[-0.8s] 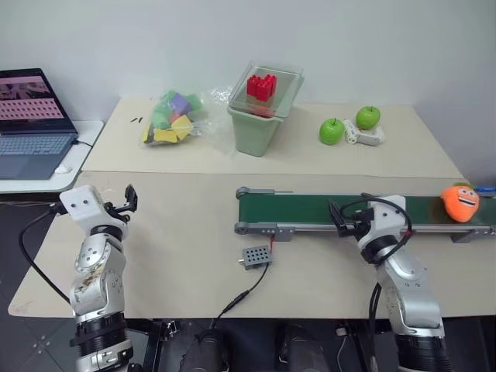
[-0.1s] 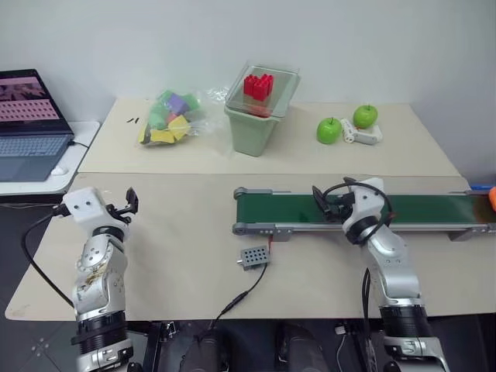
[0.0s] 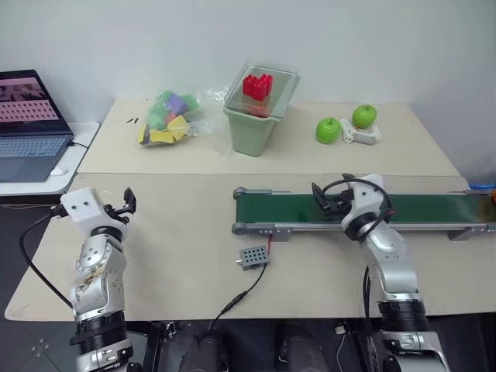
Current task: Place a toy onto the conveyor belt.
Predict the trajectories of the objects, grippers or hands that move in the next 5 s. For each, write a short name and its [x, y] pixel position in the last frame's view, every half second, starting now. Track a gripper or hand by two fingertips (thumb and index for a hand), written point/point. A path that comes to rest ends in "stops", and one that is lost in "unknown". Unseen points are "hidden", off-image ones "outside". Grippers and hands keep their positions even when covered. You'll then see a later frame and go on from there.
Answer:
orange carrot plush toy: hidden hidden hidden hidden hidden hidden hidden hidden [326, 110] [240, 182] [184, 227]
yellow plush toy: hidden hidden hidden hidden hidden hidden hidden [467, 61] [274, 120] [195, 176] [111, 221]
pink plush toy: hidden hidden hidden hidden hidden hidden hidden [492, 124] [330, 147] [256, 184] [211, 206]
left gripper: [129, 188]/[91, 191] [129, 184]/[91, 190] [129, 181]/[91, 188] [144, 182]/[109, 188] [156, 184]/[122, 190] [150, 190]/[117, 194] [106, 204]/[72, 213] [62, 218]/[27, 231] [58, 217]/[24, 230] stops
right gripper: [312, 182]/[343, 174] [311, 179]/[342, 170] [310, 176]/[341, 167] [319, 176]/[351, 167] [332, 186]/[365, 178] [343, 202]/[379, 198] [346, 198]/[381, 195] stops
hand on the right: outside outside outside outside outside outside outside outside [317, 123]/[266, 94] [209, 176]/[182, 155] [114, 214]/[107, 201]

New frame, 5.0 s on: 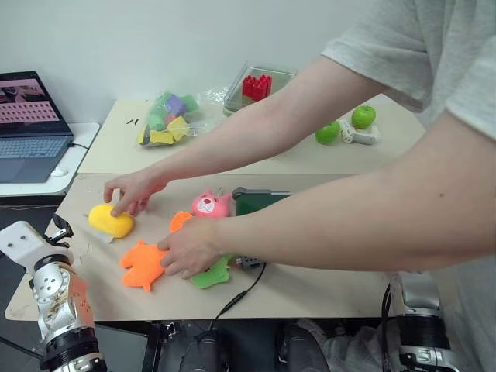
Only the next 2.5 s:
orange carrot plush toy: [184, 227] [167, 229] stops
green plush toy: [210, 267] [211, 266] [203, 260] [198, 257] stops
left gripper: [55, 215]/[21, 228] [53, 208]/[19, 222] [53, 207]/[19, 221] [53, 207]/[19, 221] [77, 196]/[39, 206] [112, 187]/[71, 193]
hand on the left: [171, 240]/[159, 247] [160, 223]/[144, 231] [177, 228]/[165, 245] outside outside outside
hand on the right: [114, 214]/[107, 201] [216, 209]/[191, 204] [217, 189]/[201, 191] [354, 126]/[335, 121] outside outside

